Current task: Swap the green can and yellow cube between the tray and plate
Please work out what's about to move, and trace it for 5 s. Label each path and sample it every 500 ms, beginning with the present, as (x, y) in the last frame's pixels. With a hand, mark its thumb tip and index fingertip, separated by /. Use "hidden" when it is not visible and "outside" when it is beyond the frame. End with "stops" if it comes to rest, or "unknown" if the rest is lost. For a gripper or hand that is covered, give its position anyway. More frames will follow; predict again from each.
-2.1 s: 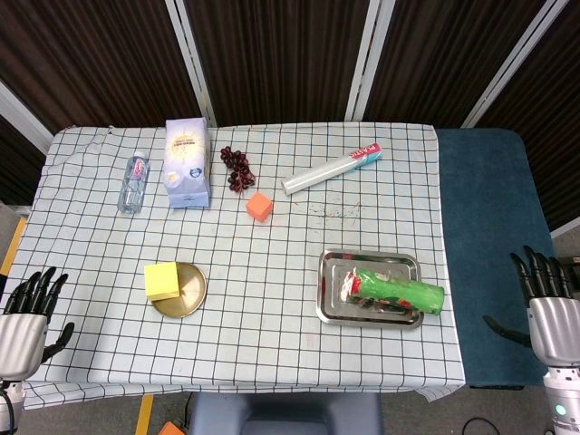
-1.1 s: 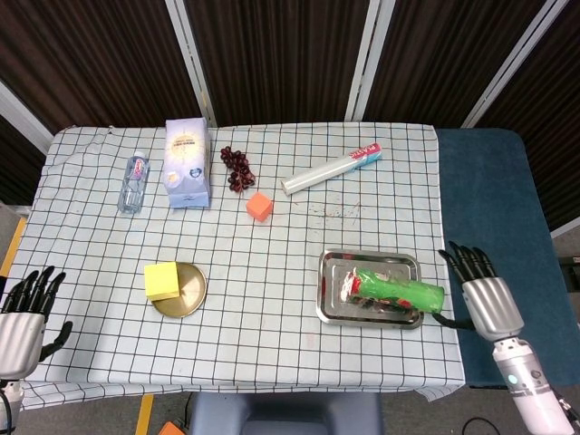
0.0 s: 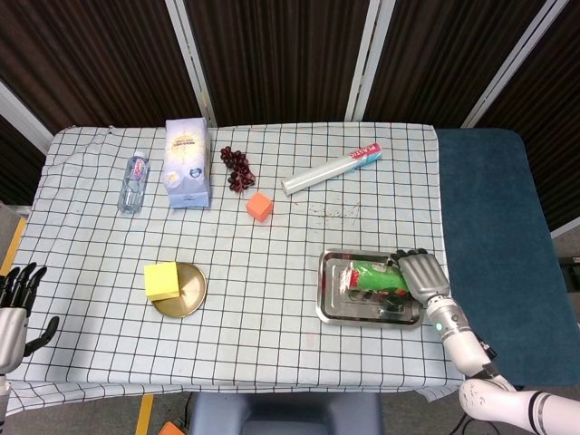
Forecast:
green can: (392, 281) (376, 263) (314, 245) (285, 233) (262, 249) (260, 244) stops
yellow cube: (161, 281) (161, 281) (161, 281) (161, 281) (161, 281) (161, 281) (161, 281) (161, 281) (161, 281) (162, 281) (182, 285)
left hand: (56, 318)/(45, 268) (55, 318)/(44, 268) (58, 319)/(48, 269) (57, 319)/(47, 269) (57, 319)/(48, 270) (60, 321)/(52, 271) (82, 320)/(81, 270) (124, 317)/(132, 268) (161, 311)/(175, 263) (172, 301)/(186, 255) (188, 301)/(202, 257)
right hand: (388, 297)/(391, 257) (381, 276)/(379, 242) (315, 261)/(315, 223) (284, 247)/(284, 211) (259, 263)/(256, 227) (274, 263)/(254, 213) (372, 288)/(359, 228) (445, 310)/(447, 246) (461, 319)/(471, 255) (460, 322)/(468, 257) (459, 324)/(467, 259)

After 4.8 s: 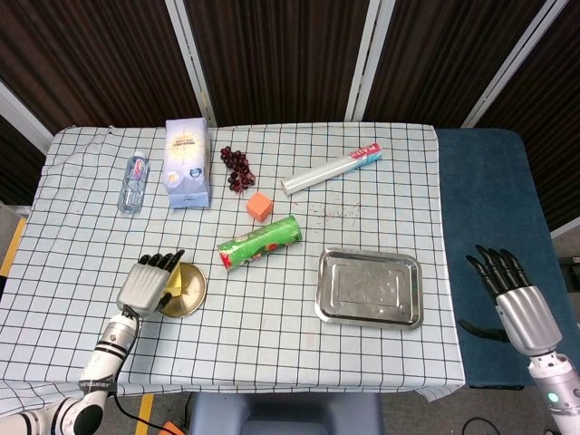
green can: (260, 243) (260, 243) (260, 243) (260, 243) (260, 243) (260, 243) (258, 241) (251, 238) (188, 244) (166, 263) (158, 271)
yellow cube: (163, 280) (210, 293) (238, 303) stops
left hand: (169, 295)/(183, 251) (215, 309)/(230, 267) (242, 320)/(259, 279) (237, 315)/(254, 271) (240, 285)/(256, 240) (259, 267)/(274, 226) (250, 261)/(261, 224) (242, 258)/(251, 224) (176, 269)/(180, 230) (154, 290)/(158, 252) (147, 298)/(153, 259)
right hand: (459, 322)/(468, 257) (459, 327)/(466, 262) (460, 332)/(467, 265) (461, 335)/(468, 267) (459, 340)/(465, 272) (458, 341)/(461, 273) (458, 340)/(461, 272) (456, 339)/(459, 271) stops

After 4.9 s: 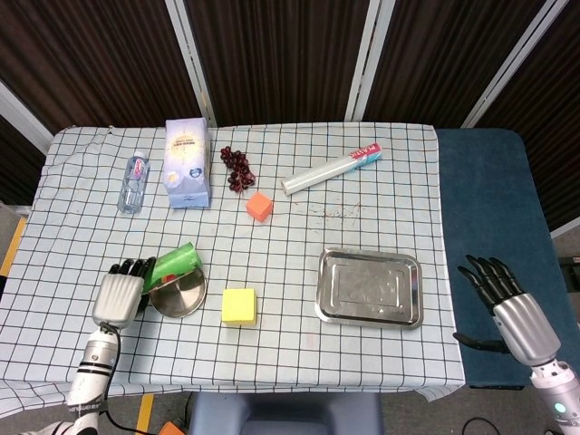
yellow cube: (239, 306) (239, 306) (239, 306) (239, 306) (239, 306) (239, 306) (240, 304) (273, 285) (345, 276) (386, 277) (392, 278)
left hand: (148, 296)/(153, 258) (146, 306)/(151, 262) (111, 305)/(107, 257) (74, 318)/(70, 274) (76, 321)/(74, 277) (79, 324)/(78, 279) (82, 327)/(83, 281) (86, 328)/(87, 283) (87, 329)/(89, 284) (87, 330)/(89, 285) (84, 328)/(84, 283)
right hand: (454, 335)/(459, 267) (455, 333)/(459, 266) (449, 331)/(452, 265) (373, 327)/(357, 263) (309, 336)/(286, 278) (265, 339)/(238, 287) (254, 328)/(236, 284) (285, 306)/(274, 264) (354, 299)/(349, 255) (392, 305)/(385, 254) (422, 304)/(420, 242)

